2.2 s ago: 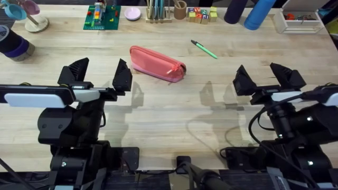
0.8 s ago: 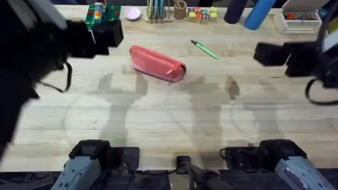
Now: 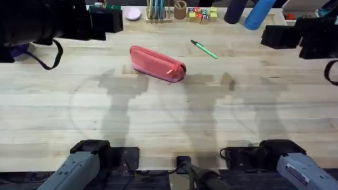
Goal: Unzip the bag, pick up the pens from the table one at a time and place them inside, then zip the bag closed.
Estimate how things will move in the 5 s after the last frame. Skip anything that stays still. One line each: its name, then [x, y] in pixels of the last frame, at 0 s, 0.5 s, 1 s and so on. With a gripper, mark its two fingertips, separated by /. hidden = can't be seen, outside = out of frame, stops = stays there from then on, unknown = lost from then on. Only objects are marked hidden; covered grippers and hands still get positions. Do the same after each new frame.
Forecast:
robot's left gripper: [74, 14]/[112, 17] [76, 13]/[114, 23] [94, 15]/[123, 35] [87, 18]/[110, 40] [94, 6]/[112, 32] [111, 15]/[124, 39] [123, 34]/[132, 55] [131, 37]/[137, 58] [133, 37]/[139, 58] [134, 39]/[138, 56] [135, 41]/[138, 54]

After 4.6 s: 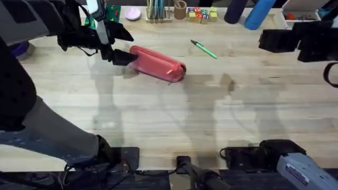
robot's left gripper: [134, 40]/[138, 55] [136, 41]/[140, 55] [140, 50]/[140, 50] stops
robot's right gripper: [265, 36]/[301, 34] [265, 36]/[301, 34] [265, 36]/[301, 34] [257, 36]/[290, 34] [237, 38]/[257, 36] [230, 36]/[247, 44] [200, 52]/[224, 58] [179, 57]/[203, 62] [179, 55]/[203, 62] [175, 51]/[200, 59] [169, 55]/[192, 65]

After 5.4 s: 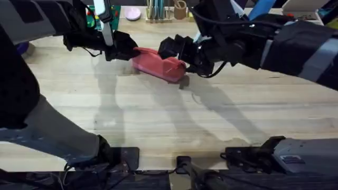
pink zippered pencil case: [158, 64] [158, 64] [158, 64] [159, 63] [161, 62] [163, 61] [166, 60] [168, 59] [169, 59] stops
robot's left gripper: [140, 50]/[140, 50] [140, 50]/[140, 50] [140, 50]/[140, 50] [140, 50]/[140, 50] [141, 50]/[141, 50] [145, 50]/[145, 50] stops
robot's right gripper: [165, 56]/[187, 67] [165, 59]/[183, 69] [172, 63]/[179, 67] [176, 64]/[176, 64] [181, 59]/[181, 60] [188, 55]/[188, 55] [192, 52]/[192, 52] [192, 53]/[192, 53] [193, 51]/[193, 51] [197, 47]/[197, 47] [199, 46]/[199, 46]

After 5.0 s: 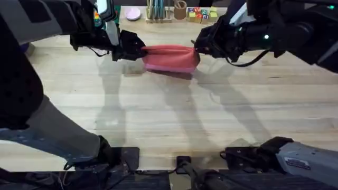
pink zippered pencil case: [171, 59] [169, 60] [167, 61] [167, 61] [164, 63] stops
robot's right gripper: [199, 46]/[199, 46] [198, 46]/[198, 46] [195, 50]/[195, 50] [205, 41]/[205, 41] [218, 30]/[218, 30] [207, 37]/[216, 43] [197, 48]/[221, 44] [201, 58]/[218, 34] [202, 59]/[218, 33] [205, 59]/[217, 34] [202, 63]/[213, 39]

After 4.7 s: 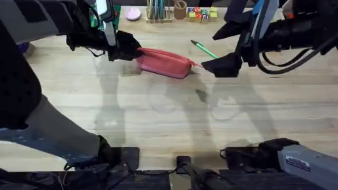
robot's right gripper: [203, 61]/[213, 37] [202, 64]/[212, 40] [196, 72]/[204, 55] [192, 68]/[200, 51] [188, 70]/[195, 53] [187, 71]/[194, 54] [189, 64]/[191, 60] [190, 62]/[190, 62] [191, 55]/[191, 55] [186, 54]/[186, 54] [179, 50]/[179, 50]

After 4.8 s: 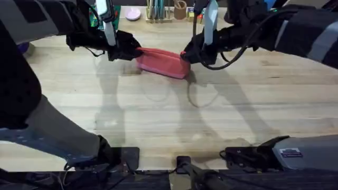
robot's left gripper: [143, 50]/[143, 50] [141, 50]/[141, 50] [141, 49]/[141, 50] [141, 49]/[141, 50] [141, 49]/[141, 50] [141, 50]/[141, 50] [141, 49]/[141, 50] [138, 39]/[143, 60] [135, 36]/[140, 59] [134, 39]/[139, 62] [133, 39]/[138, 62]
robot's right gripper: [181, 54]/[181, 54] [175, 48]/[175, 48] [165, 42]/[165, 42] [148, 40]/[148, 40] [141, 41]/[141, 41] [151, 54]/[158, 33] [164, 37]/[174, 14] [166, 44]/[176, 22] [167, 44]/[178, 24] [167, 28]/[181, 8] [168, 34]/[183, 17]

